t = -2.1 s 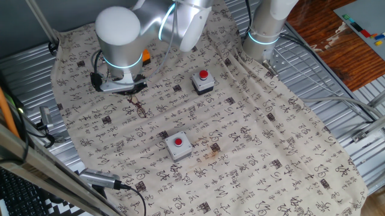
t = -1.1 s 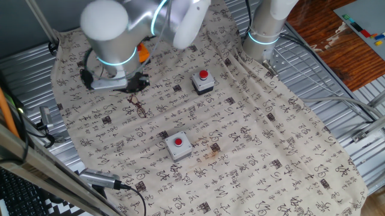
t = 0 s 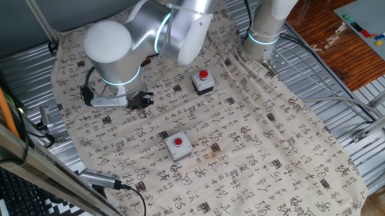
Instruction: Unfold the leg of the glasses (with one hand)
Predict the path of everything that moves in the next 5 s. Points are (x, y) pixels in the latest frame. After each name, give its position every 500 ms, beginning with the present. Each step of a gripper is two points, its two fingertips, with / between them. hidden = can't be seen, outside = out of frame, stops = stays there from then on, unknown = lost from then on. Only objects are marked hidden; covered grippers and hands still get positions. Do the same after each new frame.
gripper: (140, 109)/(140, 109) (140, 109)/(140, 109) (136, 112)/(136, 112) (133, 111)/(133, 111) (131, 106)/(131, 106) (129, 102)/(129, 102) (128, 97)/(128, 97) (128, 95)/(128, 95) (132, 89)/(132, 89) (134, 92)/(134, 92) (139, 99)/(134, 100)

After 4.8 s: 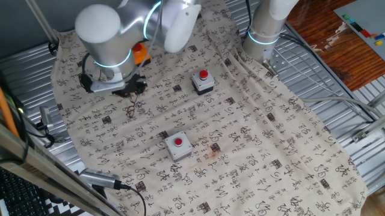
brown-framed glasses: (131, 103) (131, 103) (131, 103) (131, 103) (131, 103) (131, 103) (131, 103) (131, 103) (132, 103) (134, 105) (140, 109)
gripper: (137, 97)/(133, 98) (138, 100)/(133, 101) (137, 101)/(132, 102) (142, 98)/(137, 99) (139, 99)/(134, 100) (133, 103)/(128, 104) (131, 103)/(126, 104) (129, 101)/(124, 103) (132, 100)/(127, 101) (134, 105)/(134, 105) (139, 109)/(139, 109)

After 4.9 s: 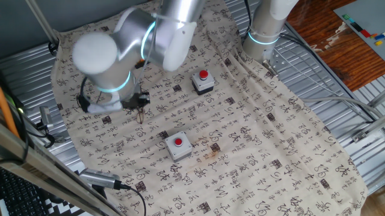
gripper: (139, 109)/(139, 109) (139, 109)/(139, 109) (139, 109)/(139, 109) (139, 109)/(139, 109) (142, 107)/(138, 107) (143, 98)/(133, 99) (138, 89)/(136, 89) (137, 89)/(137, 89) (133, 92)/(133, 92) (132, 95)/(132, 95) (132, 96)/(132, 96)

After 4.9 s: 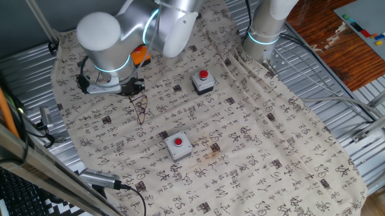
gripper: (132, 96)/(132, 96) (132, 96)/(132, 96) (132, 99)/(132, 99) (133, 101)/(133, 101) (132, 104)/(132, 104) (133, 103)/(133, 103) (133, 104)/(133, 104) (134, 106)/(134, 106) (135, 105)/(135, 105) (138, 98)/(138, 98) (137, 98)/(137, 98)

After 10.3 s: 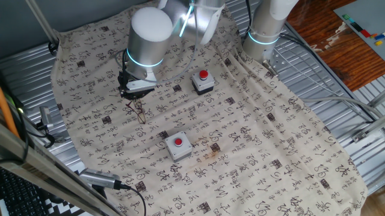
gripper: (135, 100)/(135, 100) (135, 100)/(134, 100) (138, 96)/(130, 98) (139, 98)/(129, 100) (140, 100)/(130, 102) (139, 101)/(130, 102) (135, 101)/(135, 101) (134, 98)/(134, 98) (133, 94)/(133, 94) stops

